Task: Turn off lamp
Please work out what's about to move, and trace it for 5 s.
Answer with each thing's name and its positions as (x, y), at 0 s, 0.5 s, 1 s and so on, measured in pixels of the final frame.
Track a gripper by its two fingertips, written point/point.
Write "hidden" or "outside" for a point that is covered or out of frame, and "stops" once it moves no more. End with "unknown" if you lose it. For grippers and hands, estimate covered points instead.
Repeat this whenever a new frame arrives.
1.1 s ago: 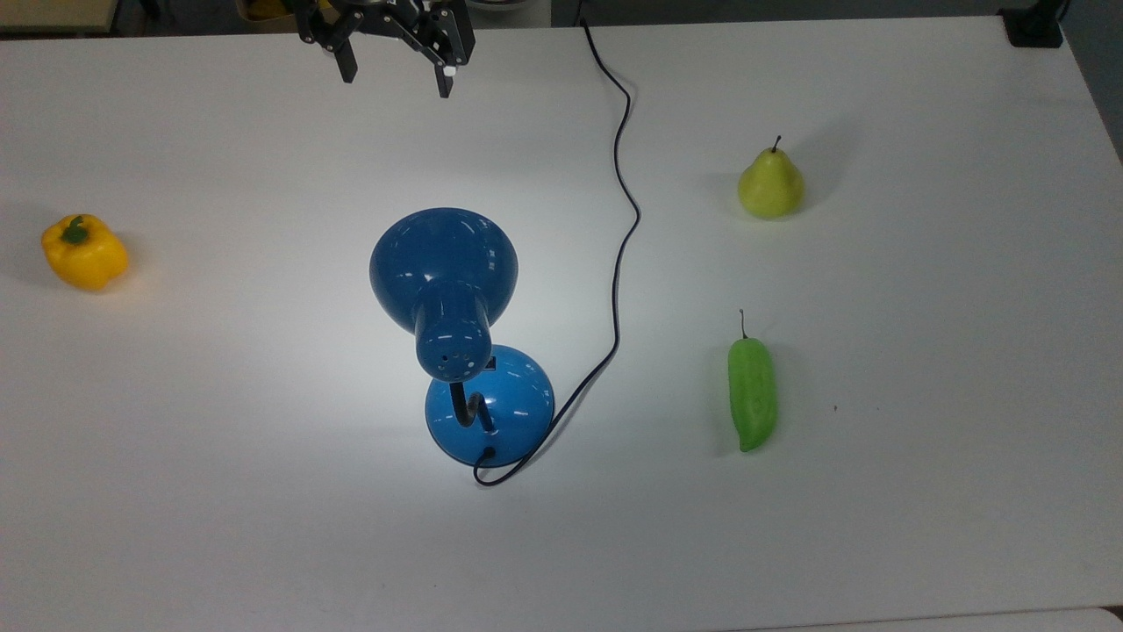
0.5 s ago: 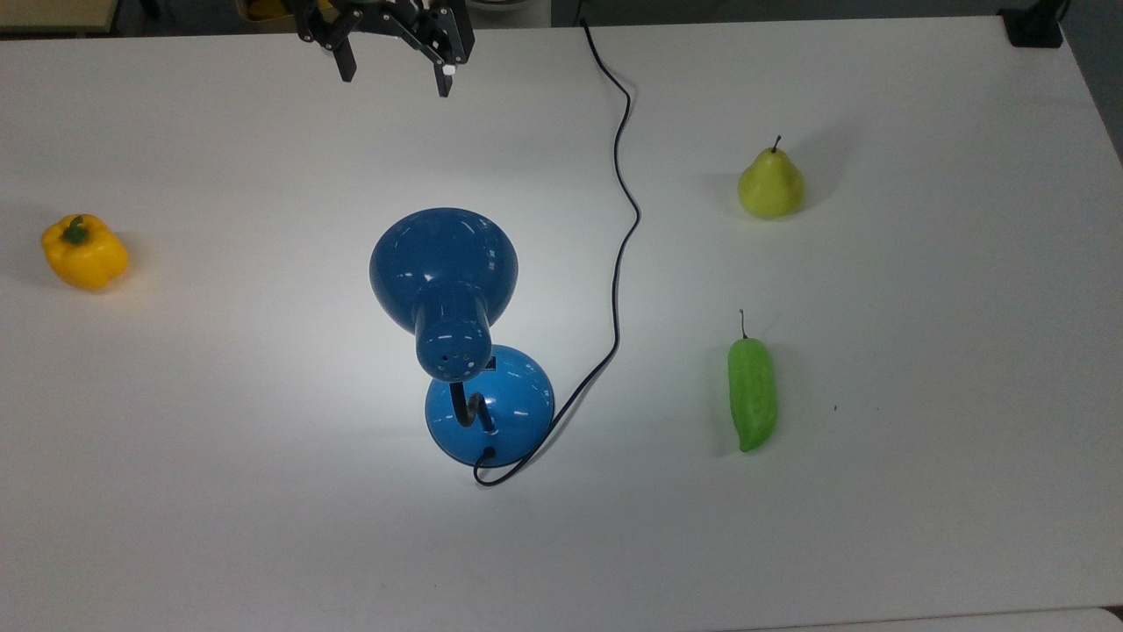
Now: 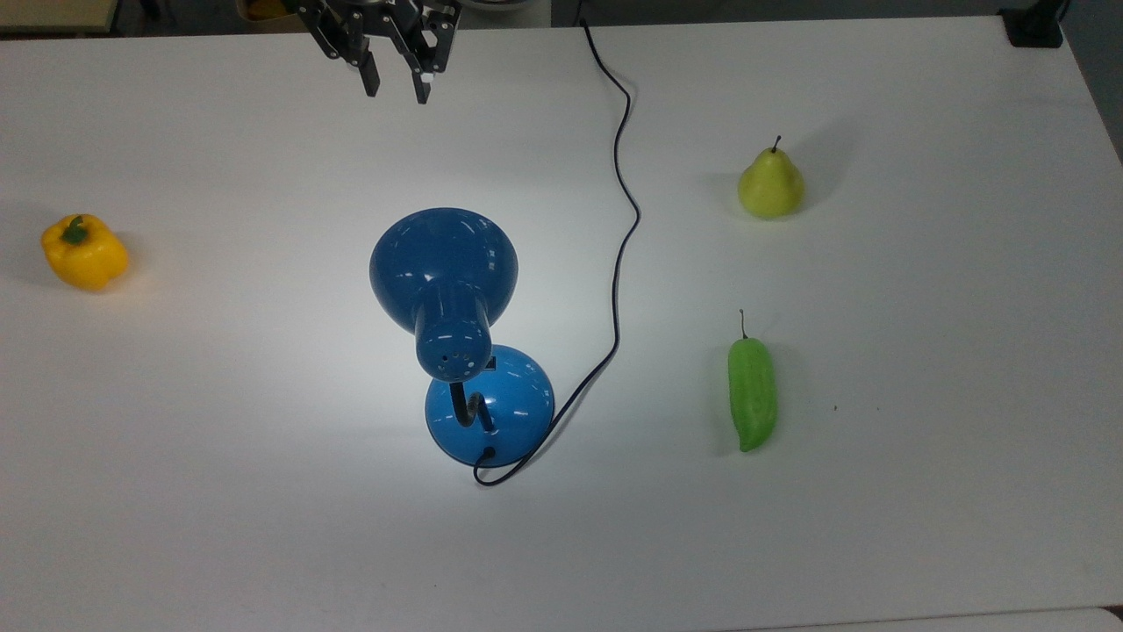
gripper: (374, 93)/(423, 99) (389, 125)/(394, 125) (390, 195)/(390, 195) (409, 264)/(410, 265) (447, 323)/(448, 323) (466, 342)/(467, 342) (474, 353)/(475, 353) (484, 359)/(485, 359) (487, 361)/(487, 361) stops

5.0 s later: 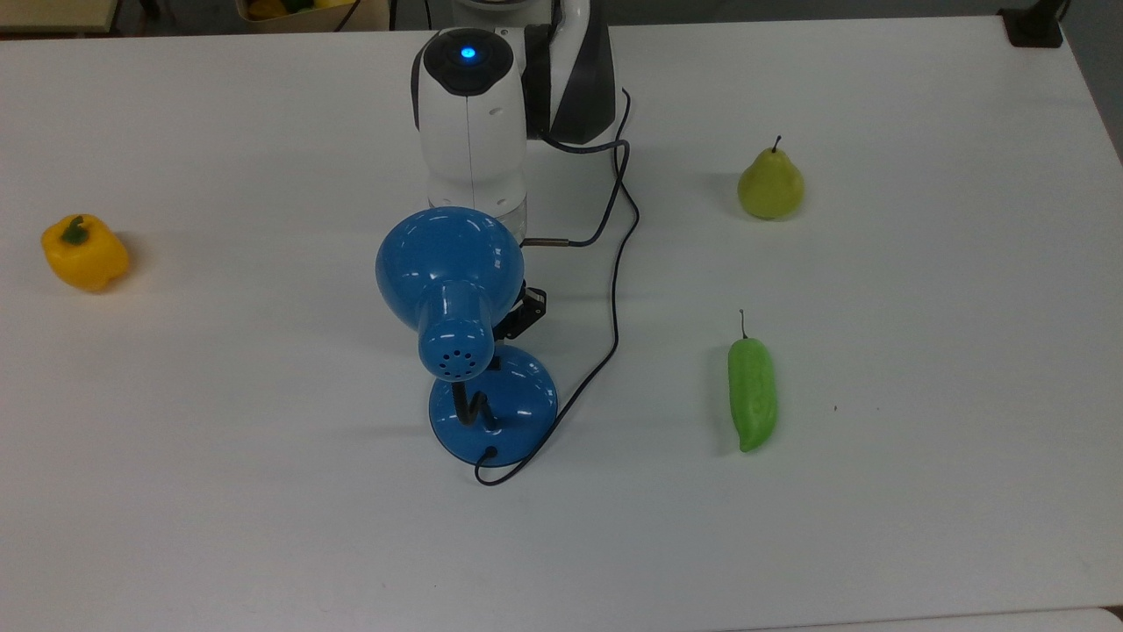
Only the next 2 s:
gripper: (494, 357)/(494, 357) (496, 353)/(496, 353) (499, 323)/(499, 323) (481, 217)/(483, 217) (410, 117)/(464, 121)

